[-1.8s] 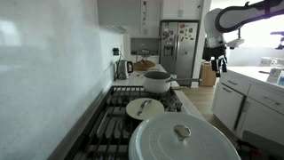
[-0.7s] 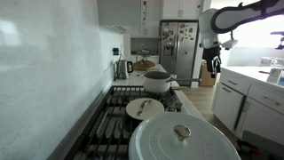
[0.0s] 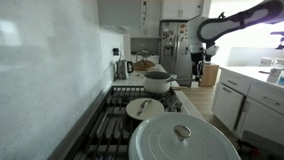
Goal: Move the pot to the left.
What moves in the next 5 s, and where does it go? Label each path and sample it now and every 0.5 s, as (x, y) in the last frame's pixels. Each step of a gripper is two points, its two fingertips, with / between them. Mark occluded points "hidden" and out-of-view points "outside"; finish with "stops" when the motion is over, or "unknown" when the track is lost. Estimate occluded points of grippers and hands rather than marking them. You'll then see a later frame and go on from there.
gripper: (201, 75)/(197, 80) (191, 77)/(188, 83) (183, 78)/(181, 83) (178, 78)/(177, 83) (176, 78)/(175, 82) (175, 80)/(175, 83) stops

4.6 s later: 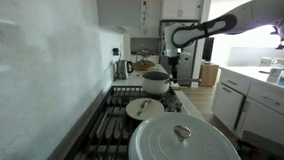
gripper: (175, 81)/(175, 83) (175, 82)/(175, 84) (176, 83)/(177, 85) (178, 84)/(179, 86) (180, 84)/(181, 86) (183, 84)/(184, 85) (184, 82)/(186, 84) (180, 77)/(184, 80) (180, 67)/(182, 69) (179, 63)/(181, 66) (181, 70)/(182, 72)

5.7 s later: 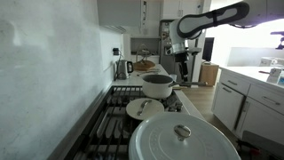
gripper: (183, 79)/(186, 81) (184, 82)/(187, 84) (185, 83)/(188, 86) (183, 85)/(185, 87) (180, 86)/(181, 88) (179, 85)/(179, 87) (180, 85)/(179, 87) (180, 86)/(179, 88) (180, 87)/(178, 88) (179, 87)/(177, 89) (178, 88)/(175, 89)

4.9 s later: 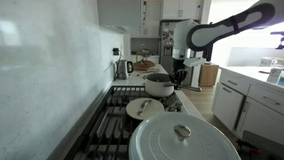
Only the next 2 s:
gripper: (178, 88)/(175, 89) (178, 88)/(175, 89) (179, 85)/(170, 88) (179, 79)/(169, 82) (185, 63)/(175, 65)

